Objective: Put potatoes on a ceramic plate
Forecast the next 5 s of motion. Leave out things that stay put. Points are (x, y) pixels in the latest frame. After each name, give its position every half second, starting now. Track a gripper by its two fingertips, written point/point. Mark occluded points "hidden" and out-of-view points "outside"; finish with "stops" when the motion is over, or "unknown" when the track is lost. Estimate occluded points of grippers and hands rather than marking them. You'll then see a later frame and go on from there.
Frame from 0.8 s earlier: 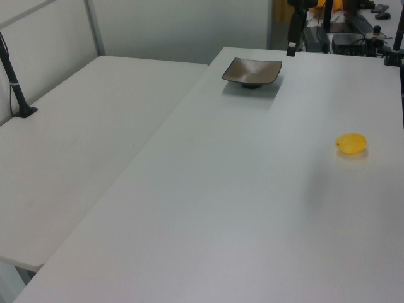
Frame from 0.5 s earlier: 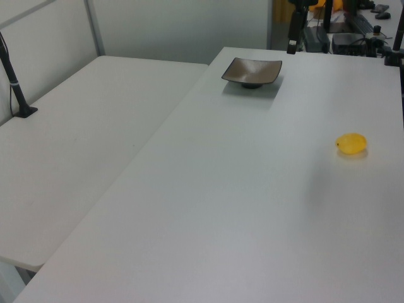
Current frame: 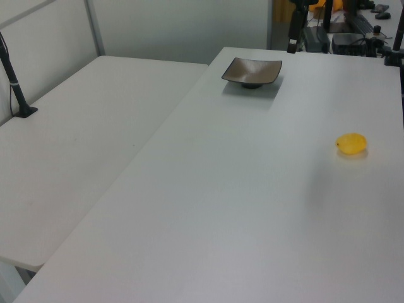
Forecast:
yellow potato: (351, 143) (351, 143) (351, 143) (351, 143) (351, 143) (351, 143) (351, 143) (349, 141) (340, 127) (325, 86) (305, 53)
gripper: (296, 44)/(291, 54) (300, 42)/(300, 53) (324, 45)/(329, 54) (340, 69)/(349, 81) (342, 98)/(352, 111) (343, 118)/(353, 133) (344, 131)/(356, 147) (348, 141)/(356, 151) (339, 129)/(346, 140) (324, 86)/(328, 97) (305, 54)/(305, 63)

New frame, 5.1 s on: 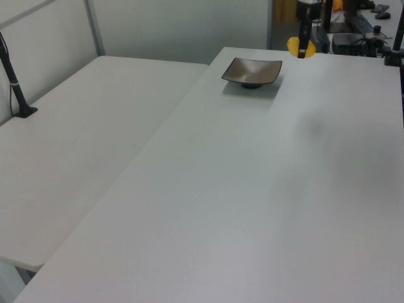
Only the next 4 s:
yellow potato: (301, 47) (277, 40) (264, 54) (257, 62) (252, 68) (252, 72) (256, 71) stops
gripper: (303, 50)/(302, 59) (278, 43)/(273, 50) (266, 55)/(260, 62) (259, 64)/(252, 72) (258, 63)/(250, 73) (259, 59)/(249, 71) (268, 33)/(257, 44) (294, 18)/(286, 24) (315, 13)/(307, 19)

